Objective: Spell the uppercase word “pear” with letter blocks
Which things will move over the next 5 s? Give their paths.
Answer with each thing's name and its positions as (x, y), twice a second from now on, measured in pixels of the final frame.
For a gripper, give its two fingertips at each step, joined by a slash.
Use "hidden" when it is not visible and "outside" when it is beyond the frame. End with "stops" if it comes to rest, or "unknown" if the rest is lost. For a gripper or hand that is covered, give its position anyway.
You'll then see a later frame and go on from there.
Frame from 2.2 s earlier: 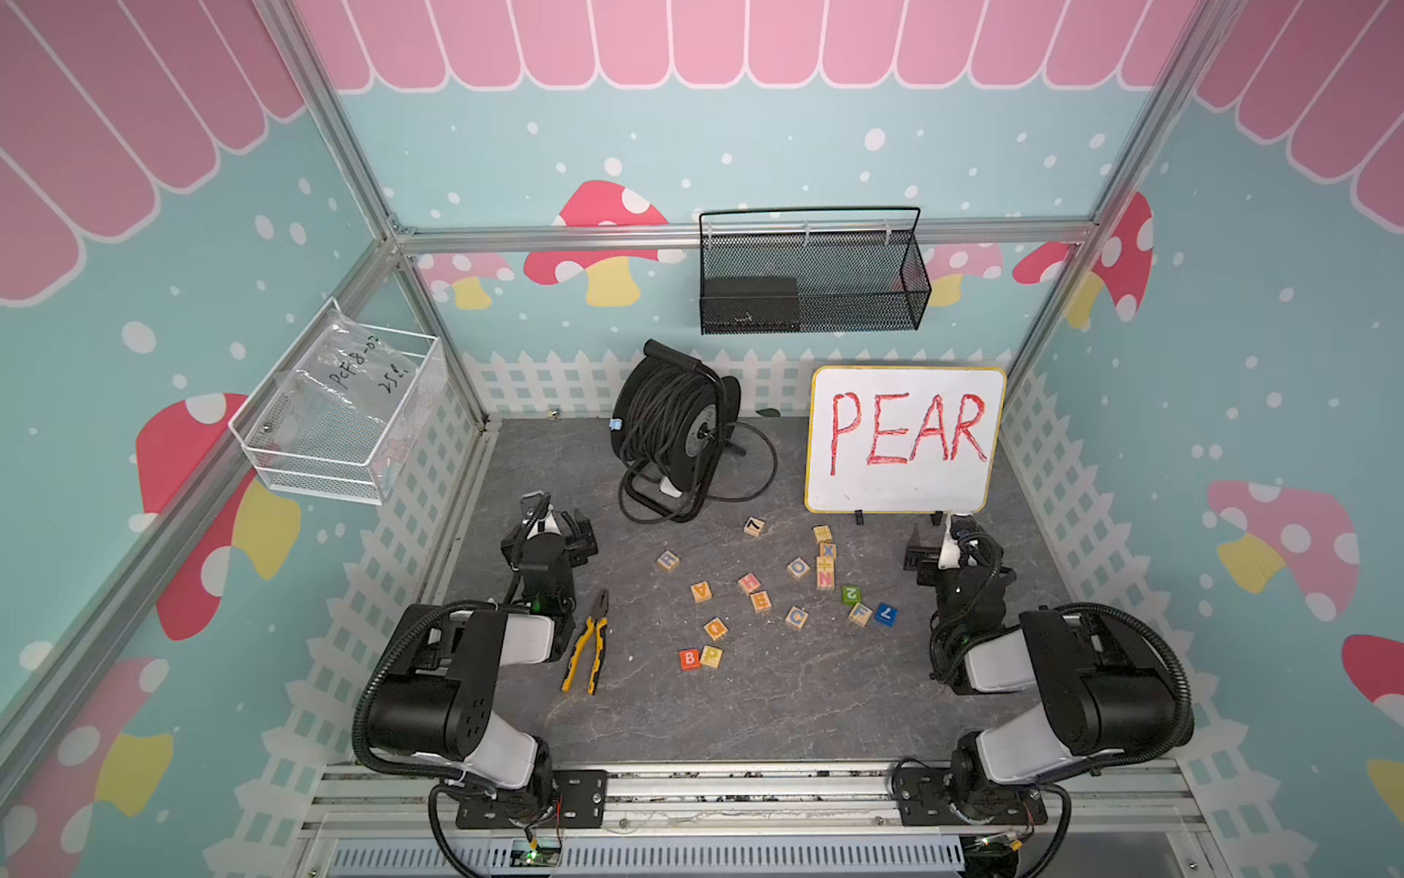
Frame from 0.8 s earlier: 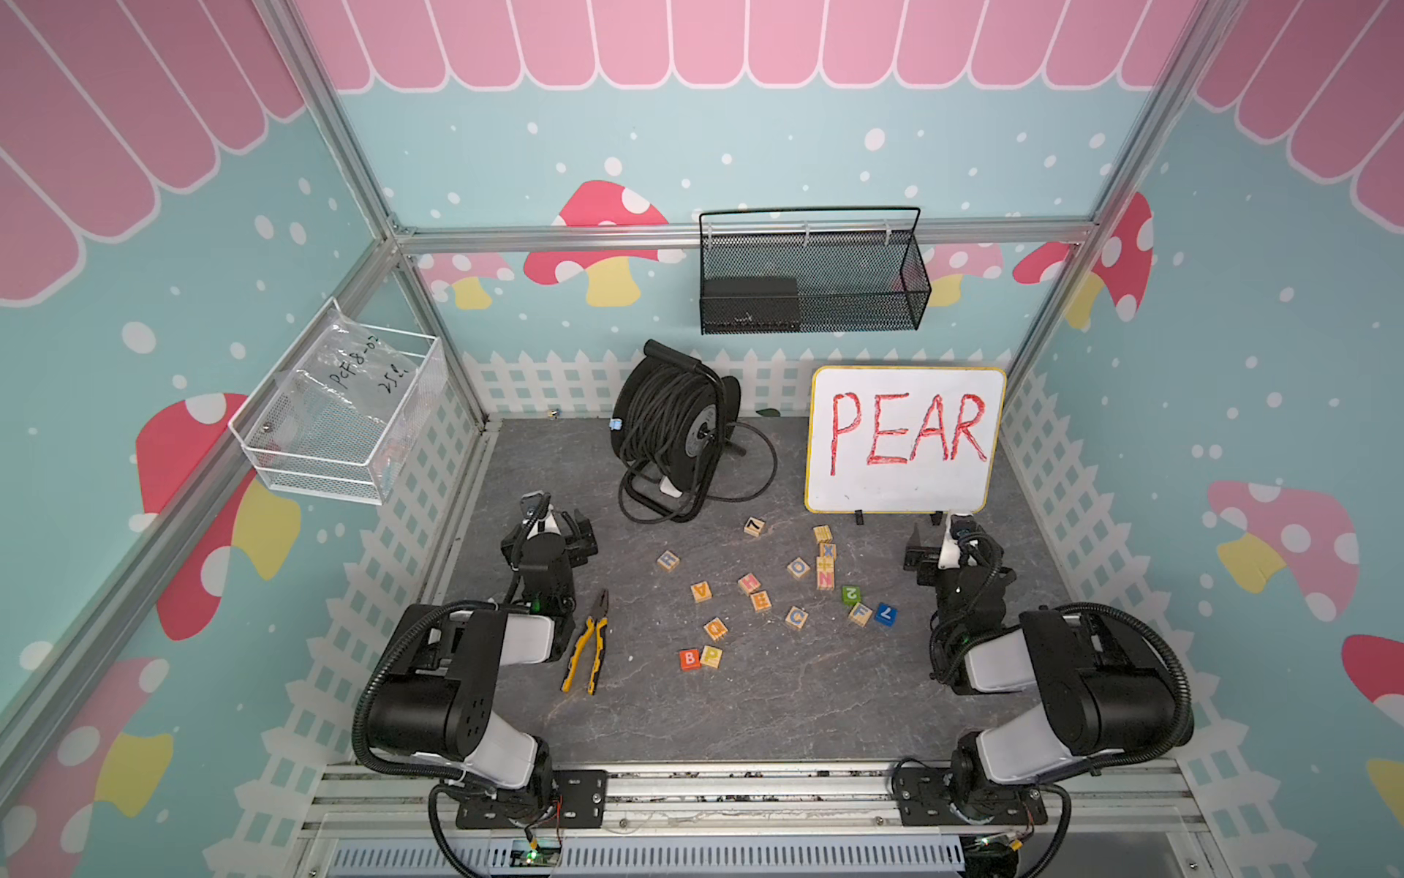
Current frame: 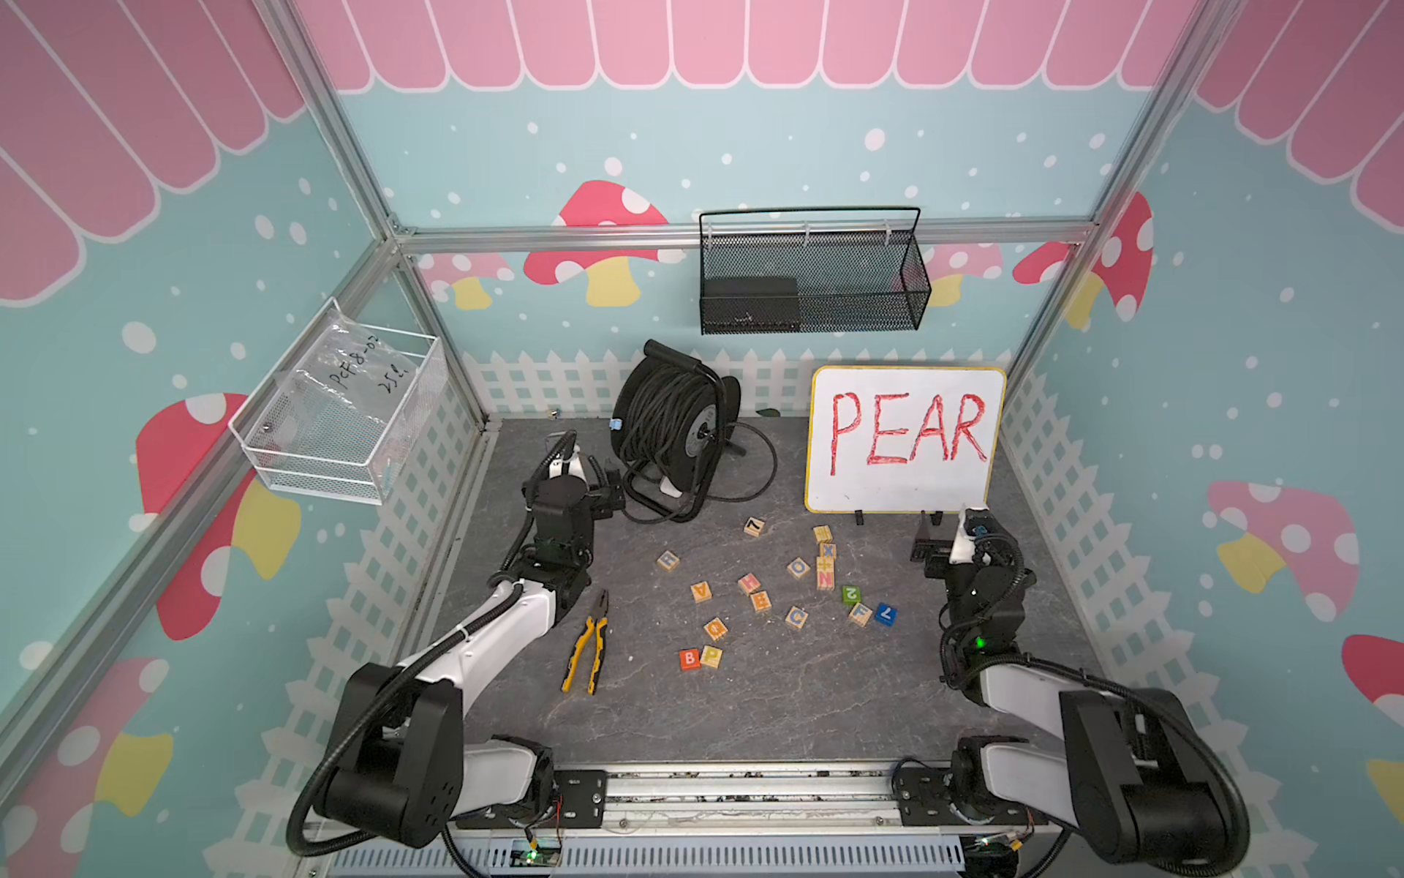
robot's left gripper: (550, 470)/(608, 463) (658, 535)/(712, 532) (690, 611)/(739, 604) (705, 604)/(754, 601) (702, 623)/(755, 632) (707, 636)/(752, 647) (710, 636)/(754, 646) (708, 640)/(748, 647) (713, 653)/(739, 656) (710, 667)/(731, 668) (715, 679)/(734, 680)
robot's right gripper: (924, 513)/(986, 516) (845, 518)/(893, 513) (800, 589)/(833, 587) (800, 590)/(834, 593) (857, 556)/(911, 568) (879, 568)/(936, 580) (873, 573)/(931, 584) (870, 573)/(929, 584) (868, 571)/(927, 581) (848, 567)/(905, 564) (844, 570)/(900, 563)

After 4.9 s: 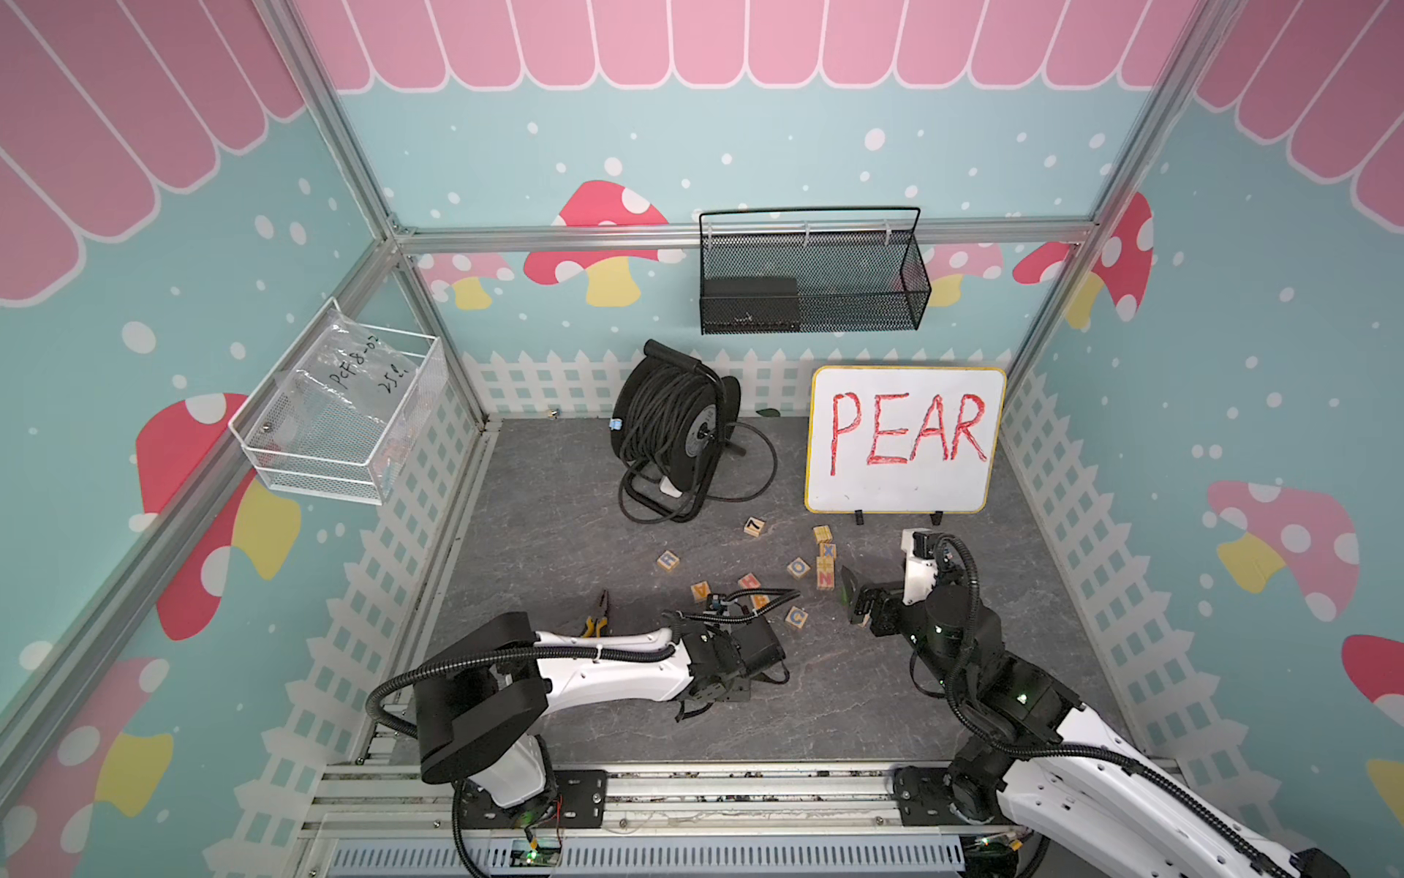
robot's left gripper: (713, 677)/(732, 677) (717, 684)/(737, 685) (717, 691)/(742, 691) (712, 673)/(752, 676) (658, 596)/(708, 594) (660, 572)/(715, 575) (661, 542)/(715, 545) (664, 539)/(716, 537) (667, 552)/(718, 550) (667, 556)/(718, 554) (654, 552)/(706, 549)
robot's right gripper: (844, 569)/(900, 562) (847, 571)/(903, 564) (851, 575)/(907, 568) (849, 575)/(906, 568) (841, 558)/(897, 556) (821, 552)/(874, 556) (828, 546)/(882, 556) (822, 559)/(870, 568) (808, 555)/(851, 560) (793, 538)/(832, 542) (760, 548)/(796, 544)

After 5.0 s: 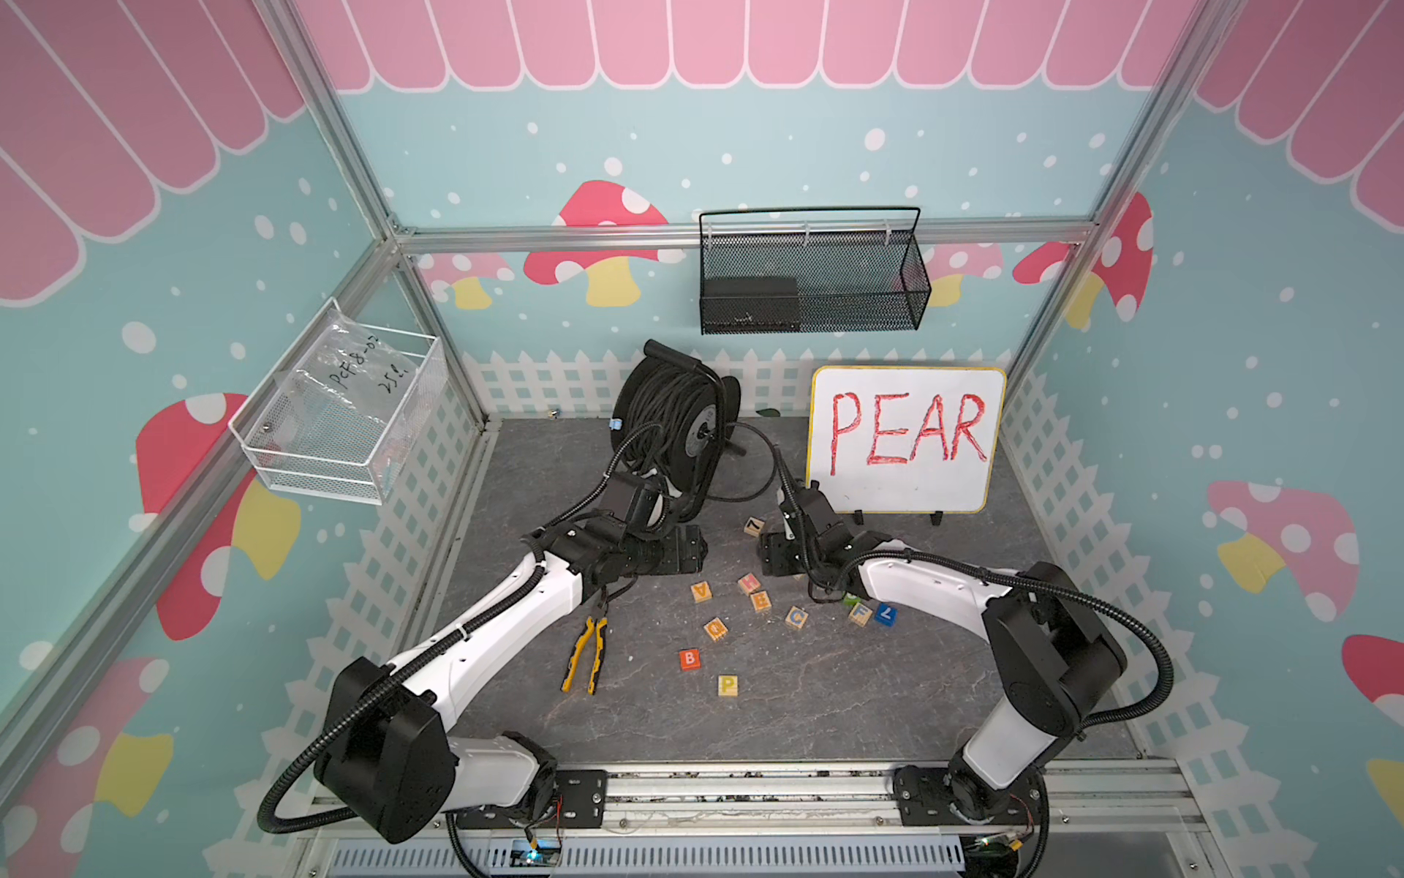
robot's right gripper: (758, 549)/(794, 545) (744, 569)/(776, 563) (749, 594)/(778, 589) (751, 601)/(778, 597) (752, 603)/(774, 599) (756, 602)/(771, 600) (755, 612)/(770, 611) (748, 663)/(764, 662) (751, 682)/(768, 682) stops

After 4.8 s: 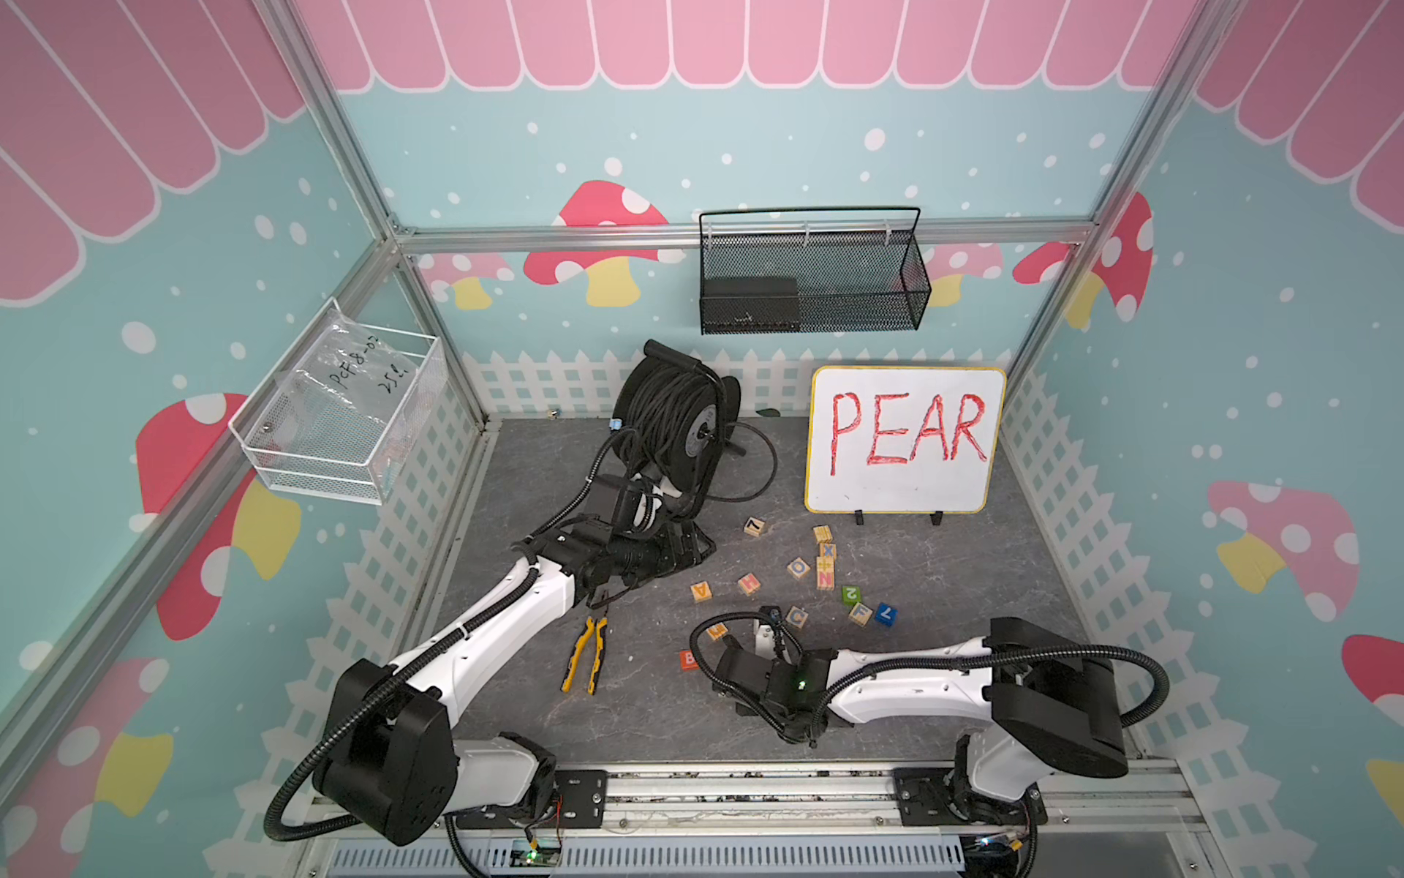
robot's left gripper: (669, 565)/(714, 547) (665, 563)/(708, 543) (664, 563)/(707, 543) (663, 563)/(706, 542) (664, 561)/(706, 540) (663, 563)/(705, 541) (664, 562)/(706, 541) (664, 562)/(706, 541) (665, 563)/(707, 541) (659, 559)/(700, 536) (640, 554)/(678, 526)
robot's right gripper: (745, 683)/(762, 682) (744, 686)/(762, 685) (744, 688)/(768, 688) (741, 680)/(779, 680) (772, 684)/(817, 688) (775, 683)/(824, 686) (773, 685)/(822, 685) (763, 684)/(811, 683) (759, 683)/(807, 681) (763, 662)/(812, 660) (737, 594)/(785, 588)

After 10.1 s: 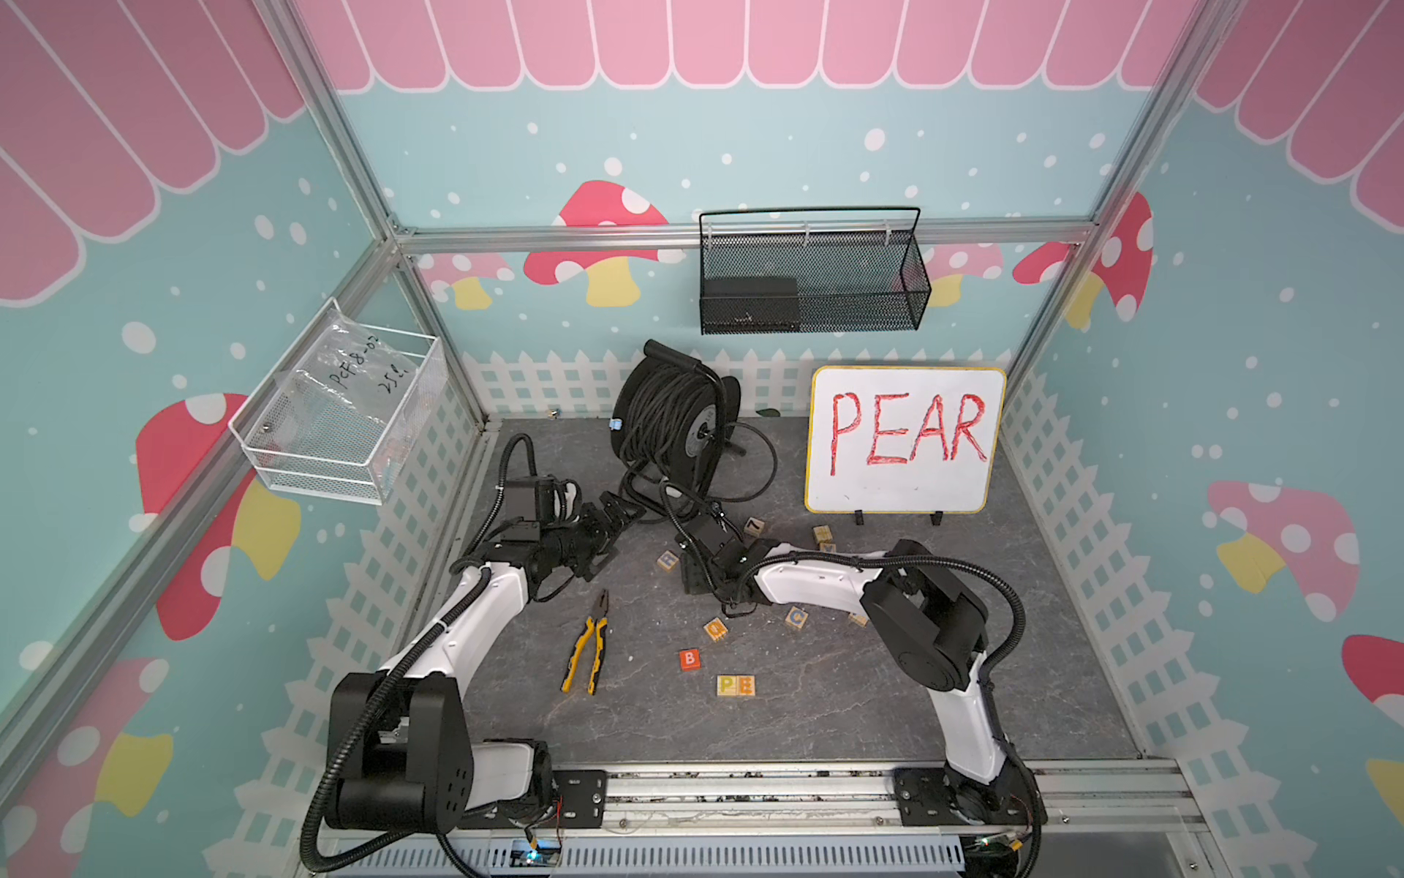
robot's left gripper: (617, 549)/(644, 511) (617, 549)/(644, 511) (618, 549)/(644, 511) (628, 553)/(656, 516) (668, 566)/(702, 538) (679, 580)/(716, 554) stops
robot's right gripper: (687, 568)/(722, 564) (692, 571)/(720, 568) (701, 571)/(718, 569) (715, 563)/(731, 561) (753, 620)/(769, 618) (765, 675)/(782, 673) (763, 692)/(782, 691) stops

